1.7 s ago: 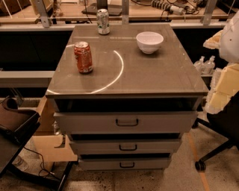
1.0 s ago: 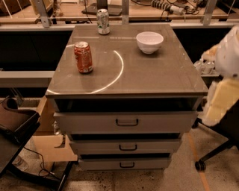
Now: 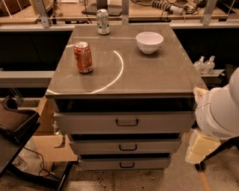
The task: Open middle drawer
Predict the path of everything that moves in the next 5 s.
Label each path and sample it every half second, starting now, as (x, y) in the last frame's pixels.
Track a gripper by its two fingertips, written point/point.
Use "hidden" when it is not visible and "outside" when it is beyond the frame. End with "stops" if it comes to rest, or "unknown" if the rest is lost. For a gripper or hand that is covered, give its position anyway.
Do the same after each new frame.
robot gripper with yellow fingers: (194, 89)/(188, 160) (192, 93)/(186, 163) (187, 113)/(182, 180) (180, 141)/(178, 188) (174, 149)/(175, 190) (167, 146)/(169, 190) (154, 140)/(157, 189) (141, 139)/(145, 187) (136, 140)/(140, 187) (134, 140)/(139, 187) (132, 142)/(136, 187)

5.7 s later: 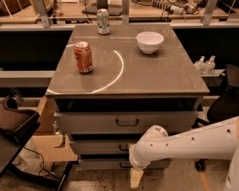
grey drawer with black handle: (126, 145) (126, 145) (126, 145) (126, 146) (126, 146) (126, 146) (126, 149) (126, 152) (126, 153) (126, 154) (126, 155)
robot gripper with yellow fingers: (129, 144)/(133, 187) (127, 145)/(131, 187) (126, 145)/(129, 187) (124, 146)/(128, 186) (124, 147)/(127, 182) (124, 148)/(126, 178) (124, 151)/(125, 174) (124, 156)/(125, 170) (124, 158)/(124, 169) (124, 161)/(125, 171) (125, 163)/(126, 173)

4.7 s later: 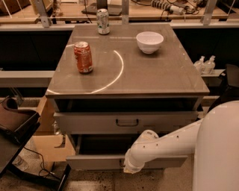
grey drawer with black handle: (126, 154) (126, 155) (127, 157) (127, 158) stops
robot gripper with yellow fingers: (125, 162)/(125, 171) (126, 164)/(126, 174) (127, 167)/(128, 176) (128, 167)/(129, 177) (131, 165)/(132, 173) (135, 159)/(135, 167) (138, 153)/(139, 160) (141, 152)/(141, 159) (145, 154)/(146, 161) (149, 158)/(150, 165) (151, 160)/(152, 166)

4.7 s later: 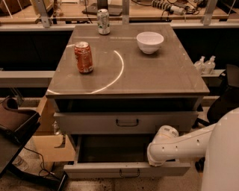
grey drawer with black handle: (127, 158) (127, 159) (127, 161) (127, 164) (127, 166) (127, 170) (128, 173) (128, 177) (128, 180) stops
robot gripper with yellow fingers: (150, 159)/(151, 165) (151, 161)/(152, 167) (151, 165)/(152, 170) (151, 169)/(151, 174) (150, 174)/(150, 178) (149, 182)/(149, 187) (149, 187)/(149, 190) outside outside outside outside

